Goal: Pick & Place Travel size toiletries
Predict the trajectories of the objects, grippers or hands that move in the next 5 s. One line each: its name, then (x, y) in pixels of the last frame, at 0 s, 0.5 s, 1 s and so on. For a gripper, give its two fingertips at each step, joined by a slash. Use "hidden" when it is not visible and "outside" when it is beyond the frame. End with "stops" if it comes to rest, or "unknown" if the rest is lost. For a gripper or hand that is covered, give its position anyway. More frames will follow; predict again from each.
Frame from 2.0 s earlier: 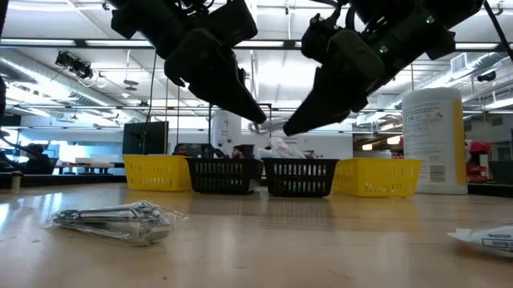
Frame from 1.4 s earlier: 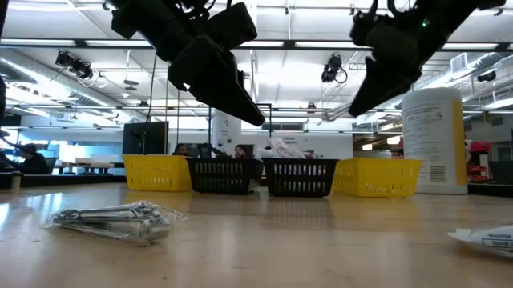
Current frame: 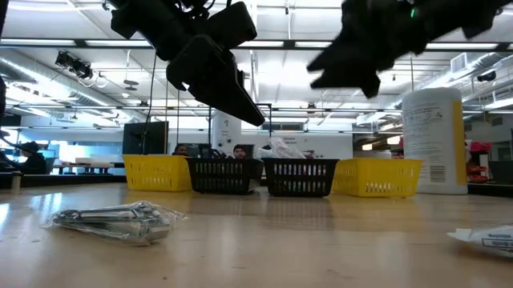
white printed toiletry packet: (503, 240) (503, 240) (503, 238) (502, 236) (458, 210) (385, 167) (311, 125) (295, 118) (294, 120) (293, 122) (253, 126)
robot's left gripper: (262, 120)/(260, 121) (262, 120)/(260, 121) (262, 120)/(260, 121) (262, 120)/(259, 122) (266, 115)/(262, 114) (276, 110)/(283, 97) (275, 114)/(285, 99) (276, 113)/(284, 101) (279, 109)/(281, 104) (278, 110)/(280, 107) (255, 115)/(256, 114)
robot's right gripper: (308, 73)/(311, 88) (354, 14)/(348, 57) outside outside outside/(500, 235) (349, 148)/(351, 144) (310, 127)/(314, 124) (302, 123)/(306, 120) (302, 125)/(307, 121) (301, 128)/(307, 124) (299, 132)/(310, 124)

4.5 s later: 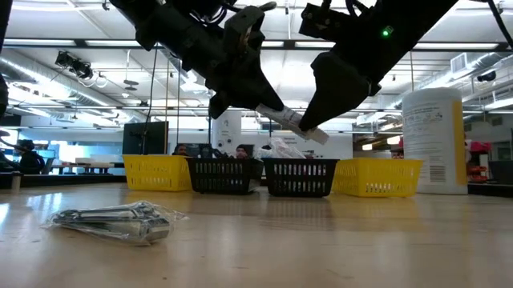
white printed toiletry packet: (293, 122) (253, 126) (214, 130) (181, 136) (176, 147) hidden hidden hidden hidden hidden hidden
nail clipper in clear bag: (115, 222) (115, 222) (115, 222) (115, 222) (115, 222) (115, 222) (115, 222) (115, 222) (115, 222) (117, 222) (133, 218)
robot's left gripper: (278, 110)/(280, 107) (255, 115)/(256, 114) (188, 85)/(189, 85) (180, 127)/(181, 128) (175, 143)/(178, 145) (173, 144)/(180, 147) (202, 126)/(205, 125) (211, 108)/(209, 101) (197, 44)/(182, 24) (156, 132)/(115, 111) (130, 235)/(82, 247)
robot's right gripper: (301, 128)/(307, 124) (299, 132)/(310, 124) (298, 132)/(309, 126) (296, 133)/(308, 127) (295, 134)/(306, 129) (296, 142)/(306, 138) (295, 148)/(305, 150) (290, 144)/(302, 148) (275, 118)/(290, 135) (260, 83)/(275, 107) (257, 75)/(273, 102)

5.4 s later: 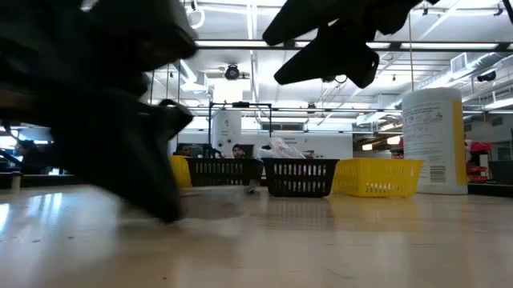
nail clipper in clear bag: (183, 202) (272, 155) (281, 140) (289, 124) (302, 113) (331, 116) (359, 119) (382, 122) hidden hidden hidden
robot's left gripper: (179, 210)/(175, 212) (268, 154)/(268, 154) (308, 109)/(309, 108) (309, 108)/(310, 107) (309, 108)/(310, 106) (304, 105)/(308, 102) (235, 63)/(235, 58) (194, 50)/(191, 46) (179, 73)/(176, 70) stops
robot's right gripper: (267, 48)/(278, 83) (296, 87)/(296, 106) (314, 115)/(311, 123) (321, 126)/(320, 128) (321, 126)/(320, 128) (339, 142)/(338, 143) (360, 126)/(363, 125) (375, 144)/(380, 142) (365, 181)/(373, 178) (366, 160)/(381, 159) (491, 134)/(509, 128)

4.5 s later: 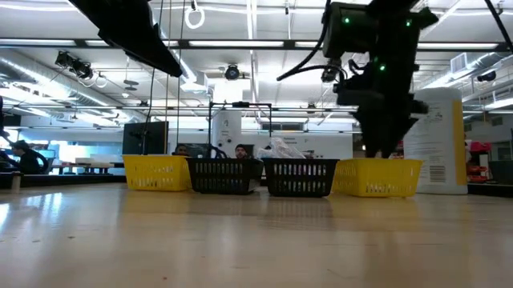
long translucent plastic packet: hidden hidden hidden hidden hidden hidden (320, 82) (299, 118) (295, 139) (298, 147) (300, 155)
robot's right gripper: (366, 160)/(381, 159) (491, 134)/(509, 128) outside outside outside (493, 176)/(499, 178) (336, 76)/(338, 78) (288, 102)/(290, 103) (287, 129)/(291, 131) (291, 138)/(306, 143) (286, 62)/(291, 72)

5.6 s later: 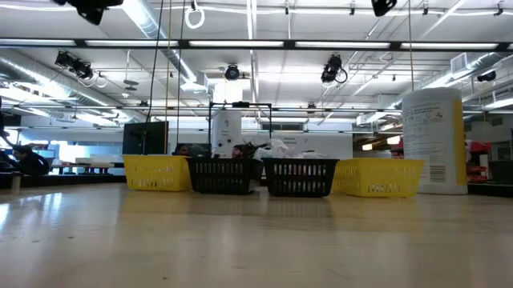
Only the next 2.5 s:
robot's left gripper: (126, 2)/(125, 1) (116, 20)/(115, 19) (121, 48)/(120, 47) (119, 53)/(118, 52) stops
robot's right gripper: outside (396, 13)/(396, 13) (416, 42)/(416, 42) (416, 67)/(416, 67) stops

